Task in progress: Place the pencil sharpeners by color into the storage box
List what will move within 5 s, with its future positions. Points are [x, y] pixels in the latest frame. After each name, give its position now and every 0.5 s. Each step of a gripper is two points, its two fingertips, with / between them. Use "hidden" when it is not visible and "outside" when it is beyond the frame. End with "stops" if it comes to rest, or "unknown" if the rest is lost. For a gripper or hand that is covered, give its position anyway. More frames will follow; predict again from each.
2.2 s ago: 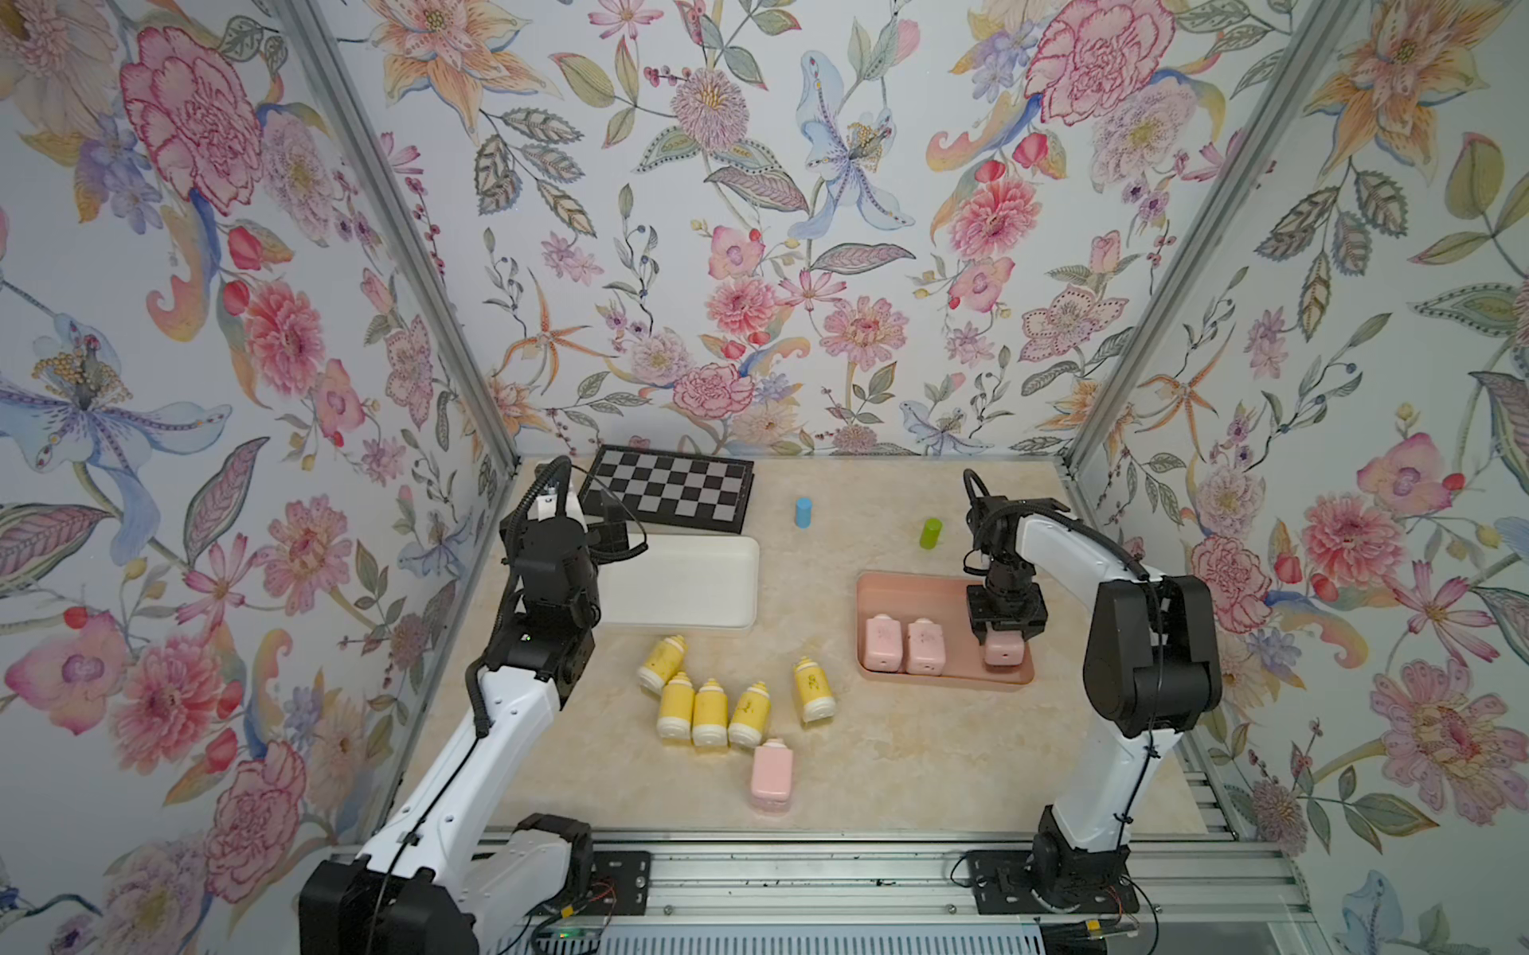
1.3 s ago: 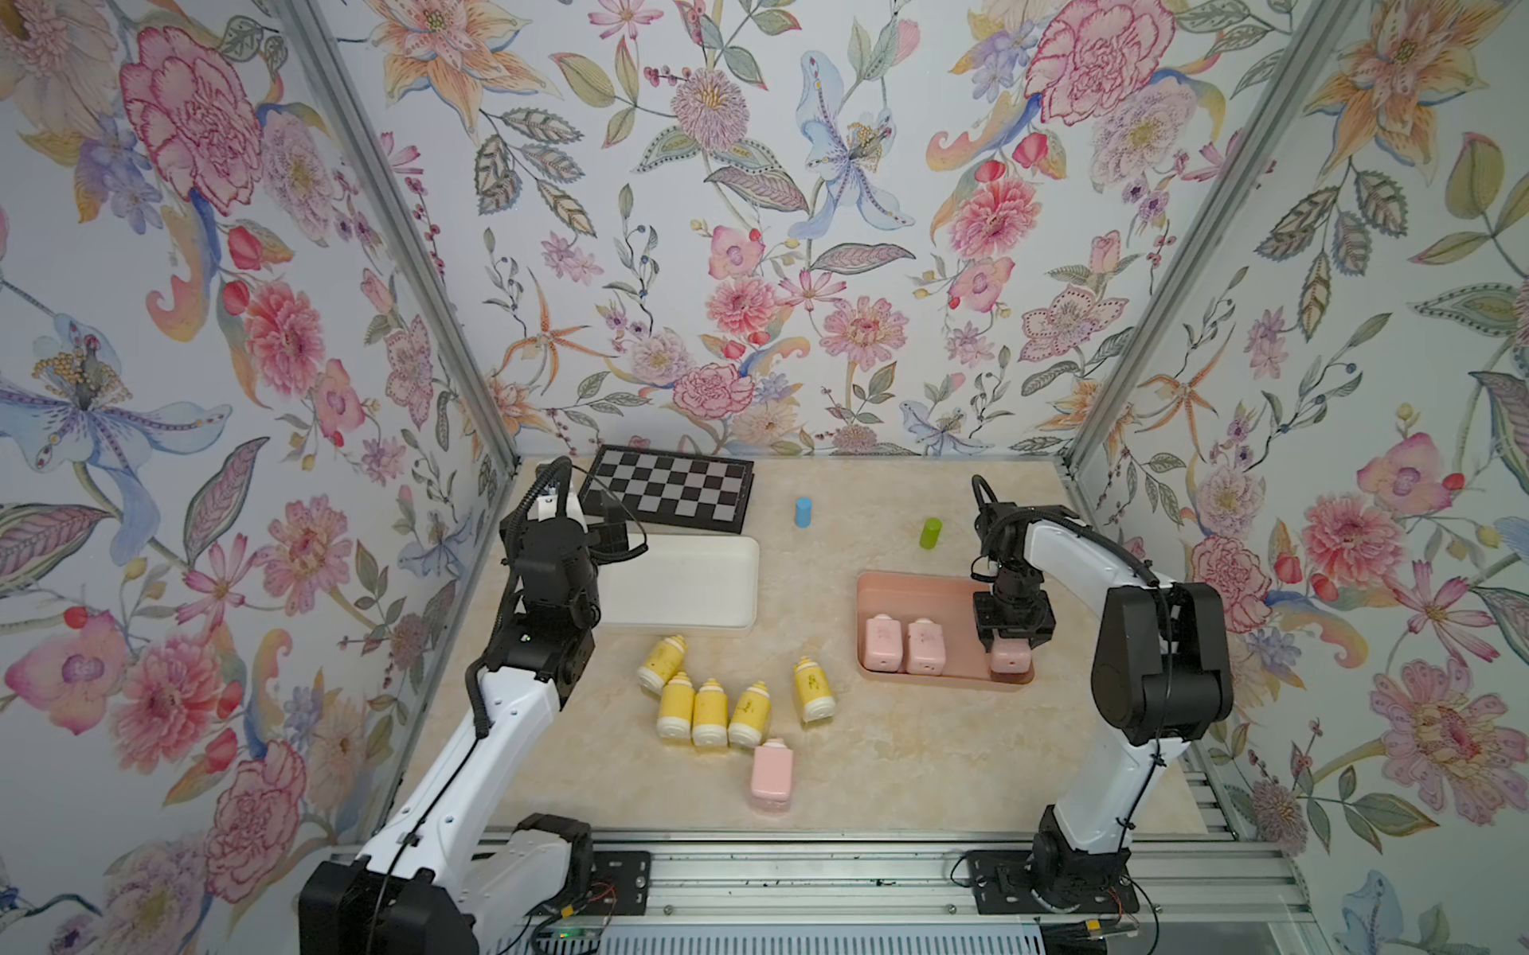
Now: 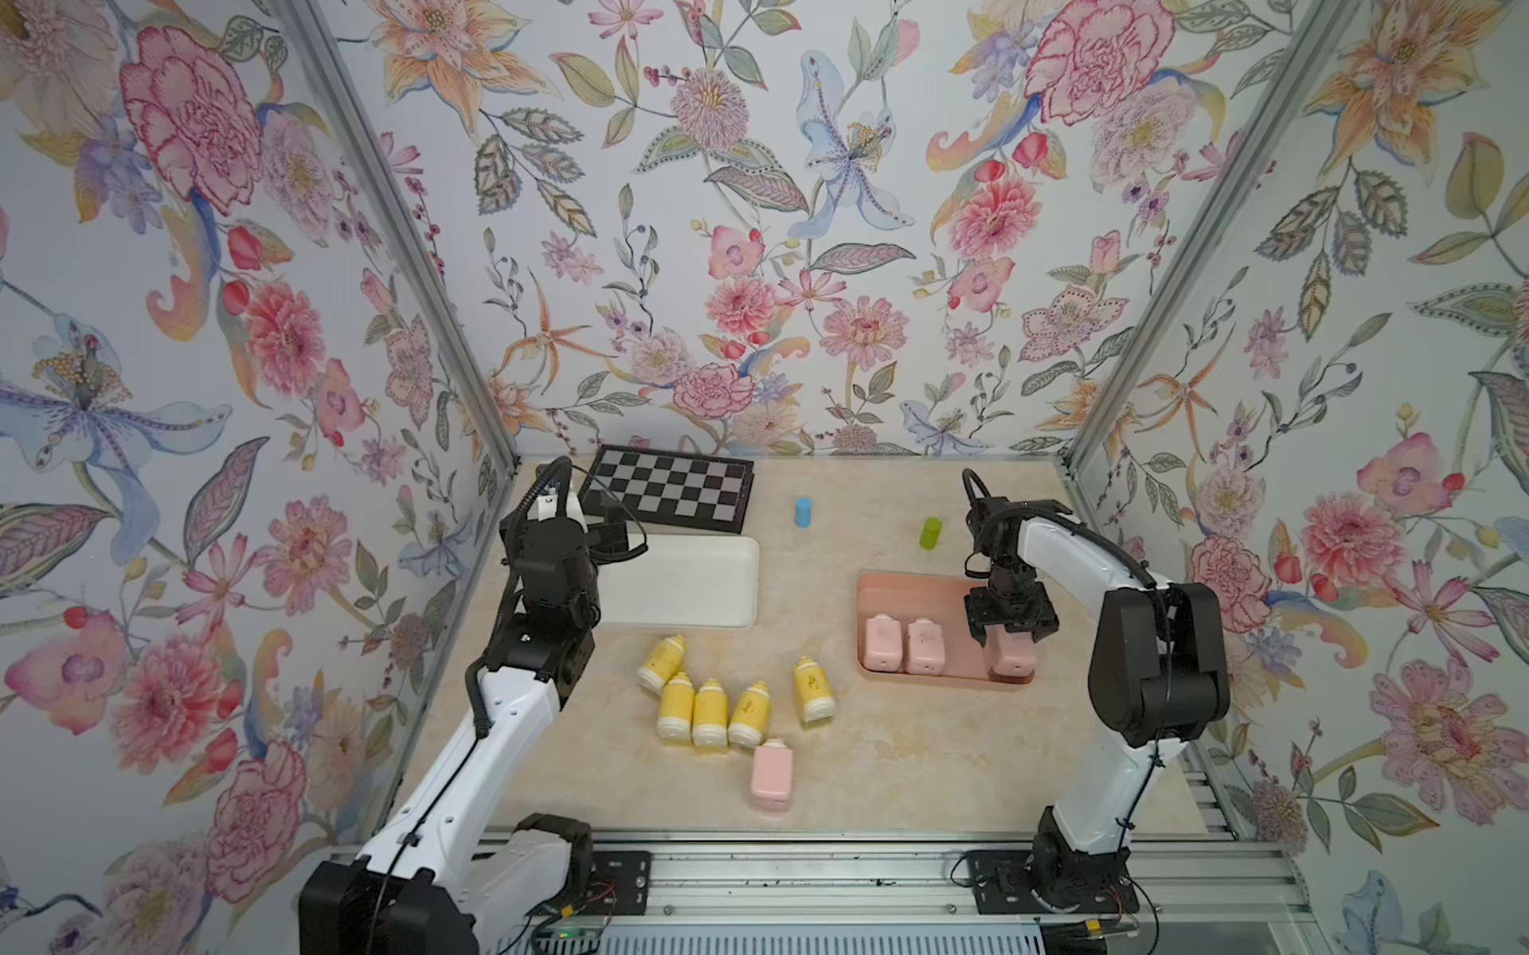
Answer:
robot's right gripper: [983, 643]/[1032, 640] [954, 604]/[1003, 597] [897, 623]/[948, 614] [868, 683]/[924, 675] [811, 747]/[876, 737] [764, 773]/[830, 765] [746, 781]/[806, 772] [743, 782]/[793, 774] [750, 785]/[789, 779] [751, 787]/[790, 781] [775, 790]/[813, 783]

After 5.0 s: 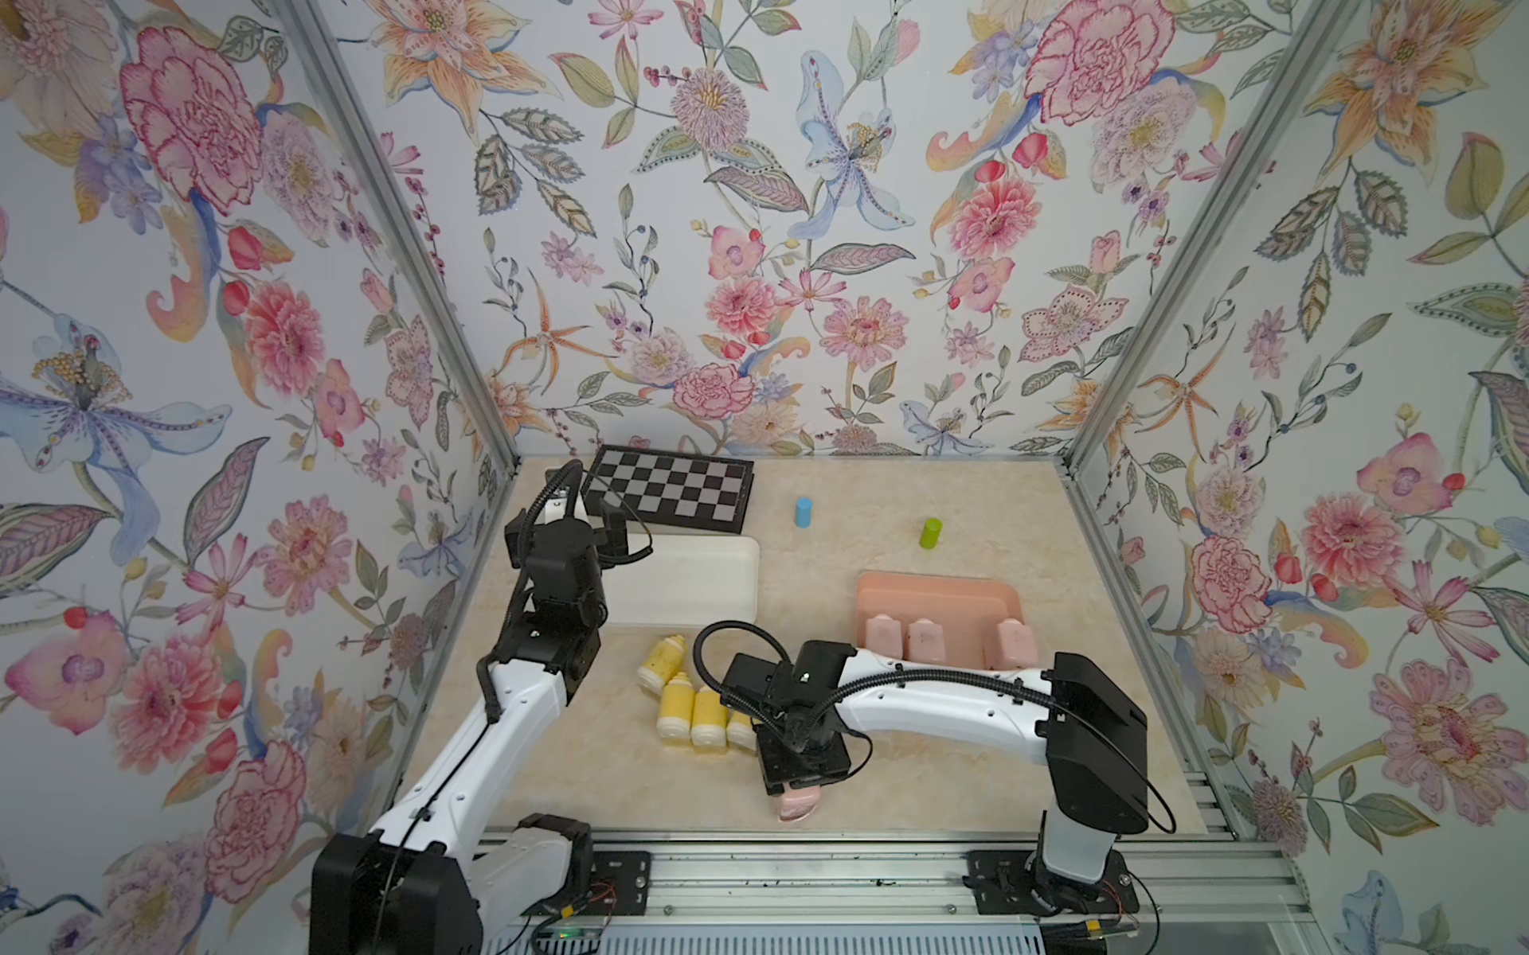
pink pencil sharpener: [793, 783] [844, 737] [895, 691] [937, 649] [960, 626] [977, 623] [979, 627] [979, 634] [979, 641] stops
robot's right gripper: [775, 790]/[813, 783] [822, 764]/[861, 756] [884, 710]/[923, 704] [919, 653]/[957, 650] [937, 628]/[975, 625] [961, 621]/[999, 621] [961, 625]/[998, 626] [960, 634]/[996, 635] [959, 641]/[995, 644] stops

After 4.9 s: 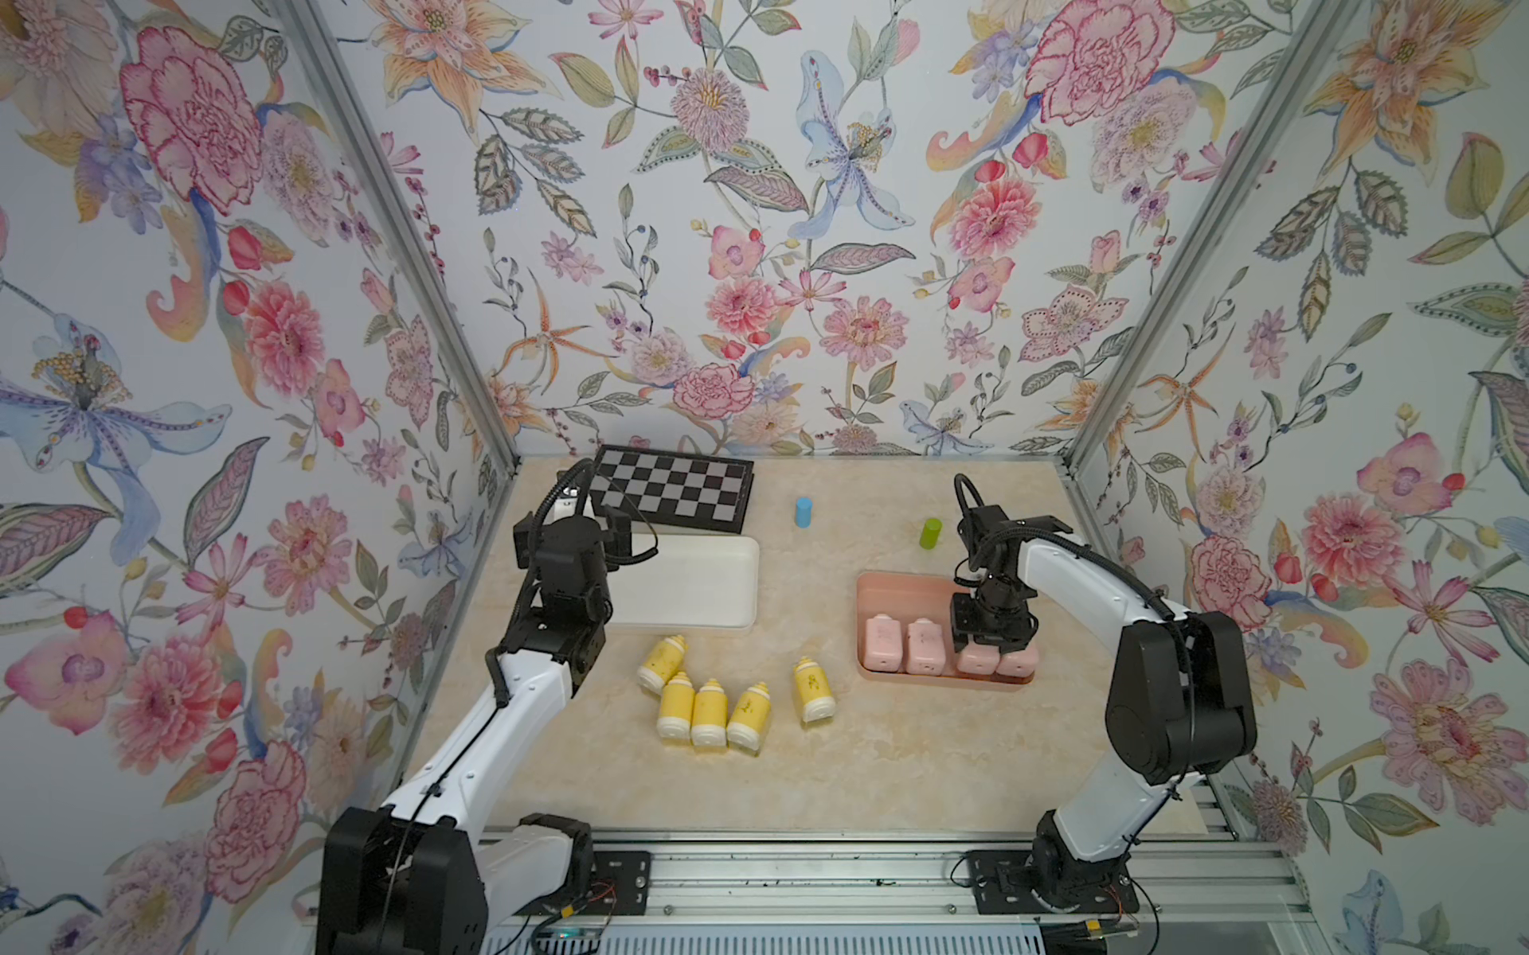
robot's right gripper: [958, 649]/[993, 652] [956, 653]/[991, 656] [955, 654]/[989, 658] [955, 654]/[990, 658] [955, 653]/[992, 657] [958, 650]/[995, 654] [954, 651]/[991, 655] [950, 653]/[991, 658] [954, 635]/[996, 639] [889, 577]/[930, 576] [817, 586]/[856, 581]

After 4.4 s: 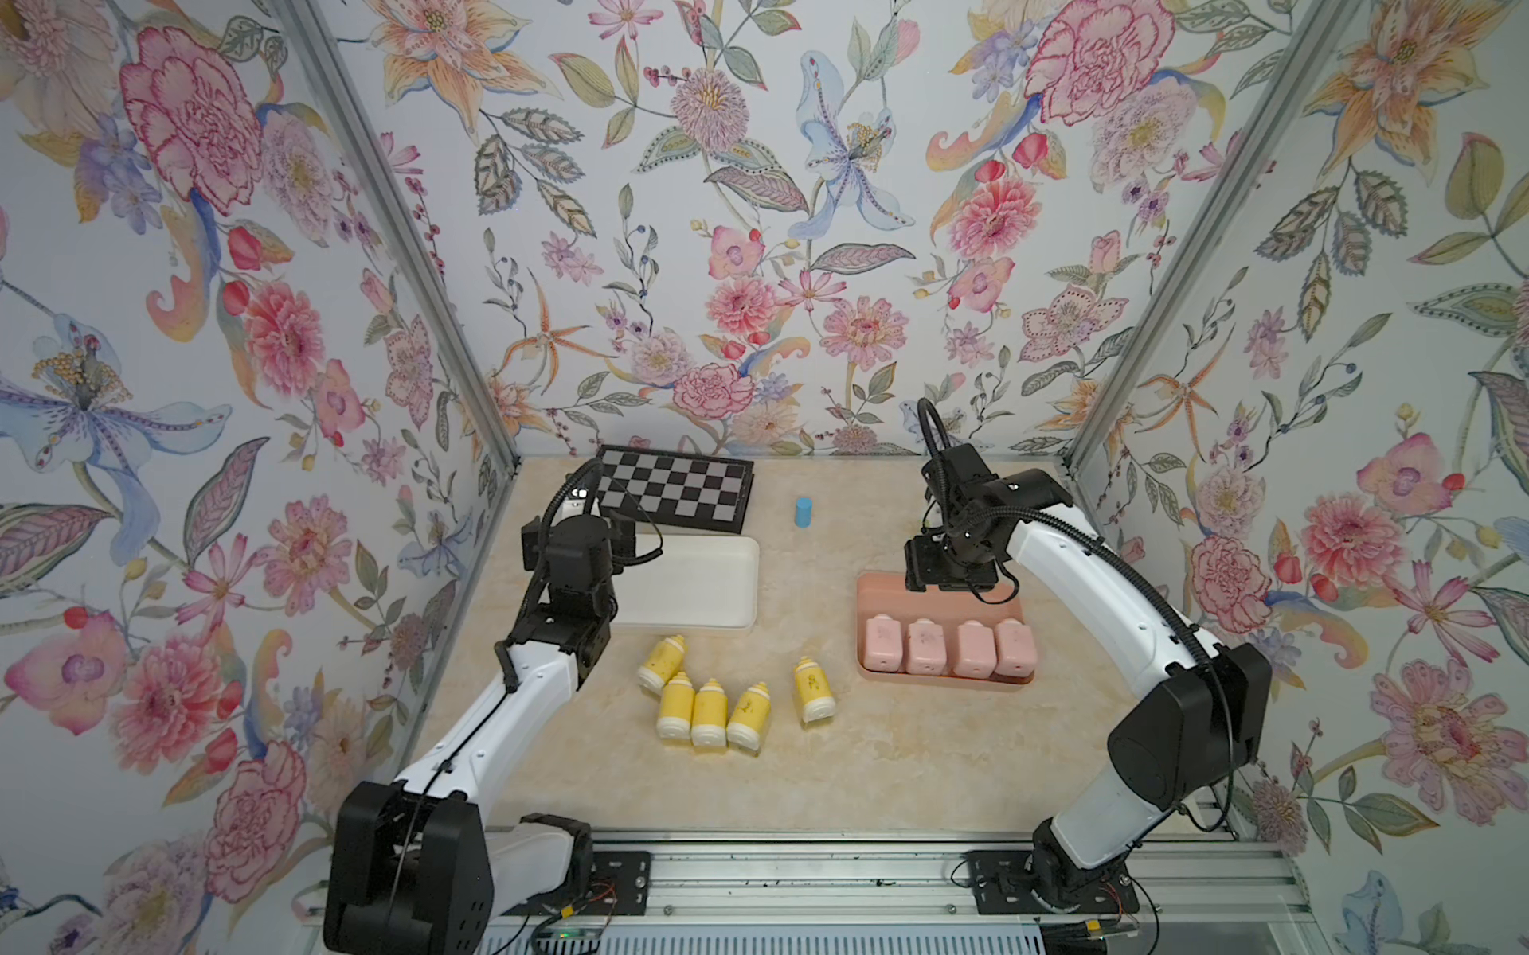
robot's left gripper: [542, 520]/[611, 515] [557, 526]/[622, 525] [567, 519]/[630, 522] [577, 546]/[641, 552] [666, 588]/[731, 601] [658, 635]/[725, 646] [636, 662]/[696, 672] [629, 657]/[686, 665] [626, 659]/[677, 666] stops
robot's right gripper: [908, 585]/[949, 585] [819, 585]/[858, 580] [833, 593]/[873, 587] [853, 599]/[892, 596] [887, 600]/[926, 599] [903, 607]/[942, 608] stops

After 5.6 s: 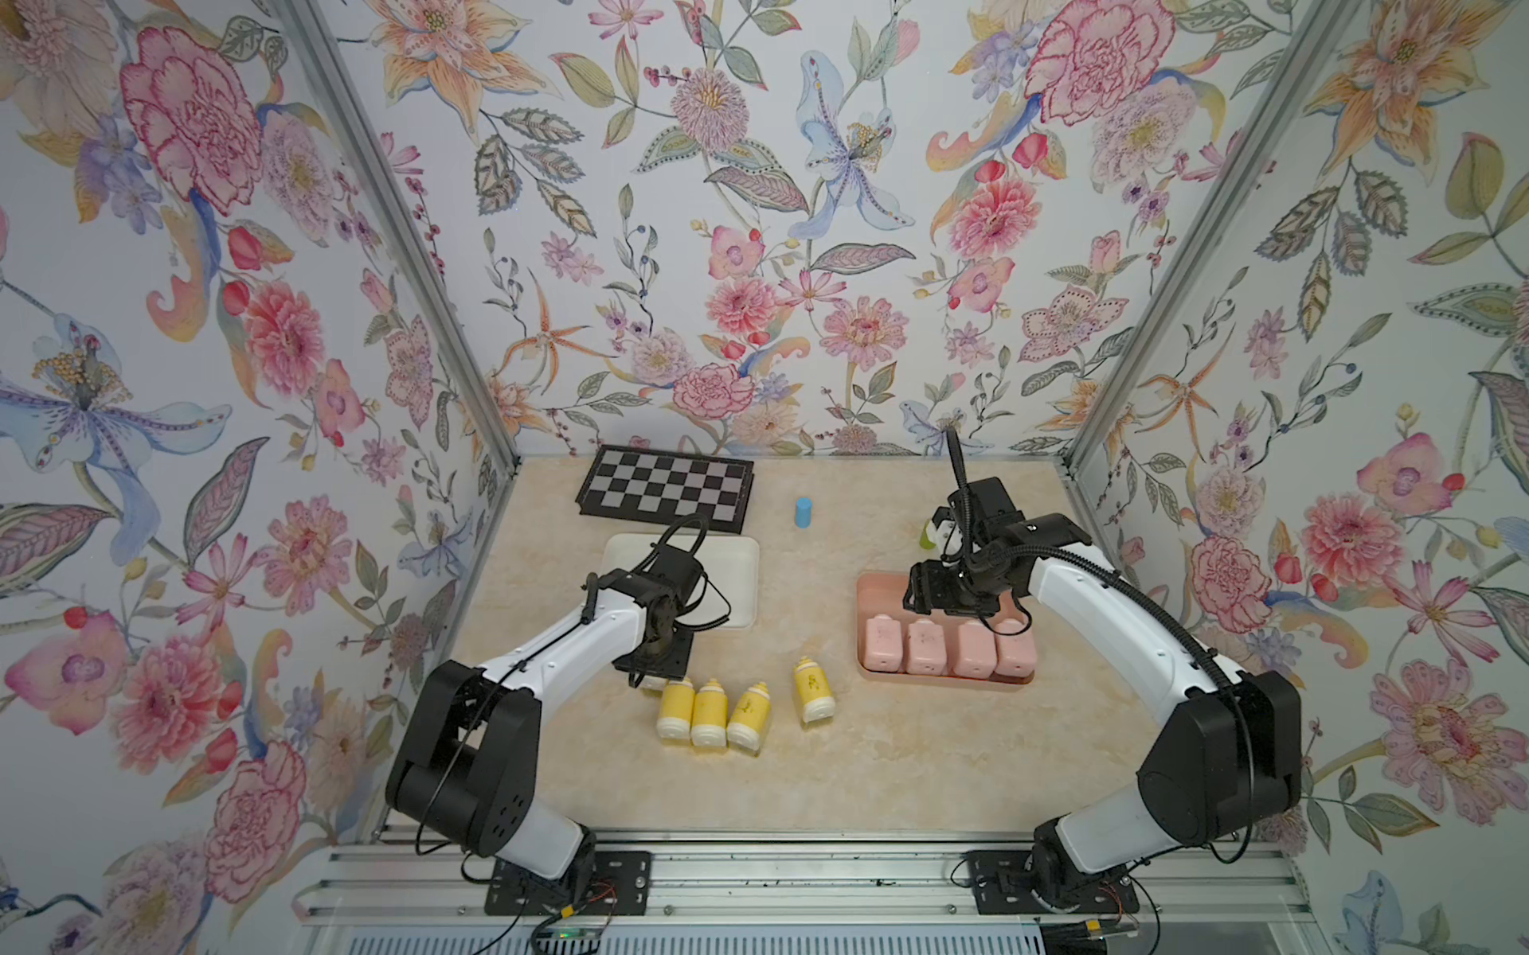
yellow pencil sharpener: [662, 664] [660, 664] [657, 659] [647, 637] [637, 615] [631, 598] [632, 590] [633, 583] [630, 582] [621, 592] [616, 597]
robot's left gripper: [641, 664]/[674, 668] [640, 663]/[671, 668] [638, 665]/[669, 670] [631, 664]/[663, 669] [613, 626]/[646, 630] [611, 575]/[644, 579] [619, 552]/[650, 556] [623, 547]/[654, 552] [613, 579]/[643, 582] [604, 586]/[633, 589] [601, 594]/[631, 596]
robot's right gripper: [904, 604]/[943, 607] [905, 603]/[943, 607] [903, 603]/[941, 606] [899, 605]/[937, 608] [896, 607]/[932, 610] [876, 610]/[912, 611] [845, 616]/[881, 614] stops

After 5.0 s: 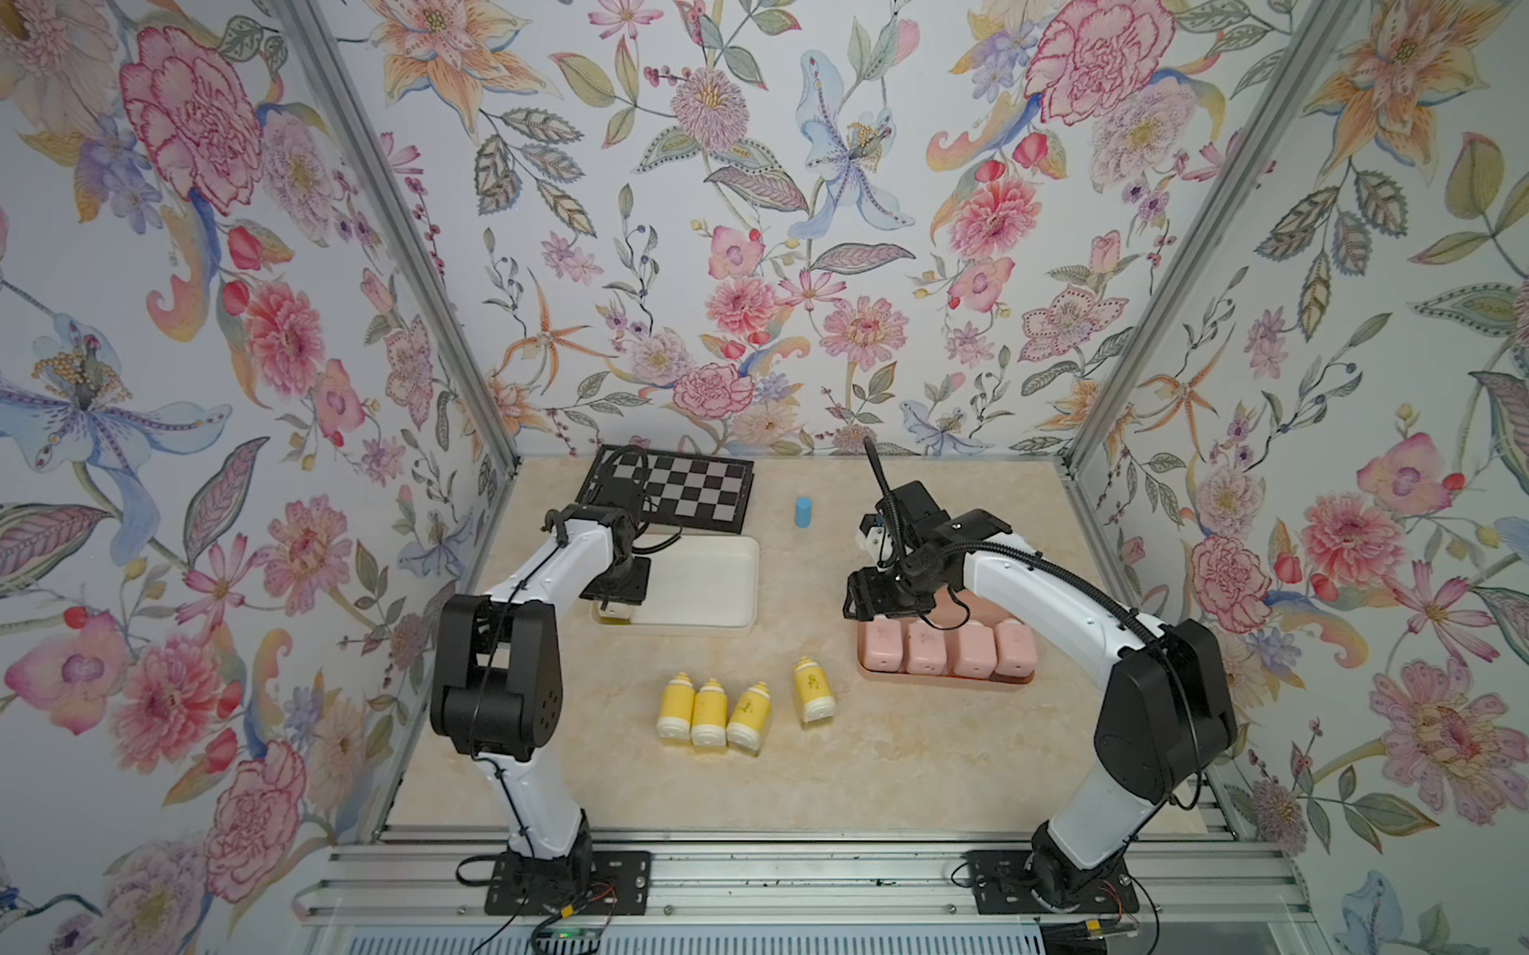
robot's left gripper: [601, 594]/[631, 596] [601, 598]/[630, 600] [599, 599]/[628, 601] [598, 599]/[627, 600] [597, 598]/[627, 600] [589, 598]/[625, 600] [586, 595]/[623, 597] [568, 566]/[610, 564] [561, 564]/[608, 557] [627, 642]/[673, 639] [647, 707]/[692, 706]

